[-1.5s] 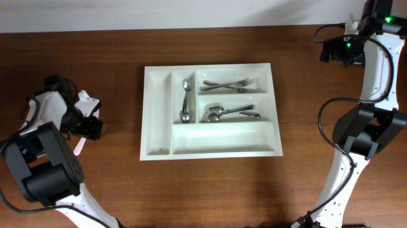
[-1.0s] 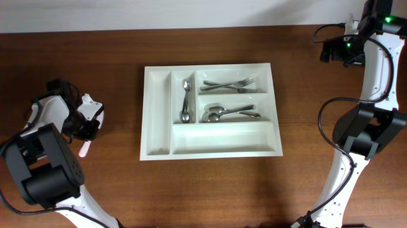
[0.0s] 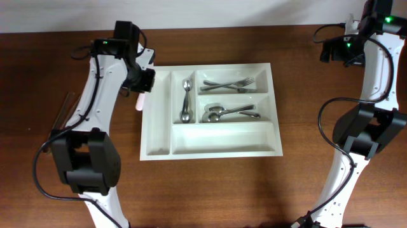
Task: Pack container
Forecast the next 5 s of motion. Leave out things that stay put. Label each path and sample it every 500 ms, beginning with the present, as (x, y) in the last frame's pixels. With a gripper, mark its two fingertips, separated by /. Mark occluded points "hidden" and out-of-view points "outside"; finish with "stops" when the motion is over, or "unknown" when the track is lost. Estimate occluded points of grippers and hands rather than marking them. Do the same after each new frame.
pale pink plastic knife: (145, 86) (154, 98) (162, 110) stops
metal tongs: (62, 122) (62, 122) (62, 122) (62, 122) (62, 122) (62, 122) (62, 122) (102, 110) (141, 98) (181, 85) (203, 110)
robot's left gripper: (144, 88)/(146, 88) (157, 100)/(160, 100) (125, 92)/(148, 95) (34, 103)/(64, 101) (54, 127)/(77, 123) (63, 113)/(85, 115) (66, 117)/(83, 119) (76, 121)/(76, 121) (84, 85)/(84, 85) (195, 82)/(195, 82) (238, 118)/(238, 118)

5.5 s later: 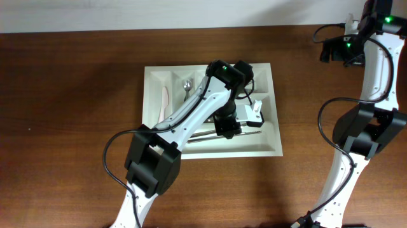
metal tongs: (224, 134) (220, 138) (217, 142) stops
robot's left gripper: (231, 137)/(231, 137) (227, 139)/(229, 149) (216, 70)/(233, 95) (113, 35)/(147, 39) stops
robot's right gripper: (321, 58)/(350, 62) (321, 58)/(350, 62) (321, 58)/(350, 62) (321, 58)/(350, 62) (321, 58)/(350, 62) (343, 10)/(388, 7) (372, 96)/outside (339, 139)/(400, 125) (294, 142)/(339, 129) (290, 136)/(327, 132) (285, 140)/(319, 137)

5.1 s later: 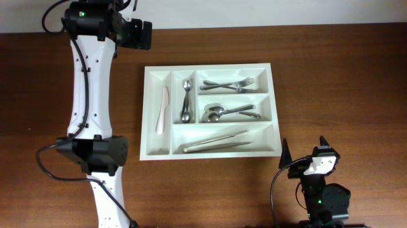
robot's left gripper: (113, 35)/(147, 39) (113, 35)/(147, 39) (112, 35)/(146, 39) (106, 28)/(163, 51) outside/(70, 162) (67, 152)/(114, 152) (105, 144)/(141, 147) (111, 149)/(145, 152) (99, 147)/(134, 145) stops

